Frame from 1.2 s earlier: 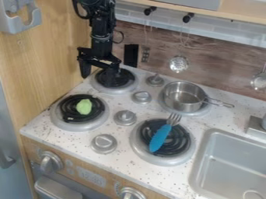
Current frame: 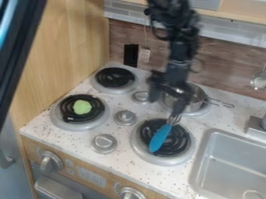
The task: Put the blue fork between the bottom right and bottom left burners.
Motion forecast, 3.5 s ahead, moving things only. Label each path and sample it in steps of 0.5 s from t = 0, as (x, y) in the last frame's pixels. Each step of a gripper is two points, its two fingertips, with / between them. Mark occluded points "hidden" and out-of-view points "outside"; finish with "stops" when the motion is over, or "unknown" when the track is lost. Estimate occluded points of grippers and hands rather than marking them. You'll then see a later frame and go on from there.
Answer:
blue fork: (164, 133) (164, 133) (164, 133) (157, 131) (144, 121) (132, 111) (130, 110) (130, 113)
black robot gripper: (152, 102)/(175, 116) (156, 116)/(177, 130) (149, 133)/(170, 144) (147, 130)/(161, 138) (135, 121)/(148, 127) (124, 112)/(135, 117) (119, 109)/(133, 116) (109, 108)/(129, 118)

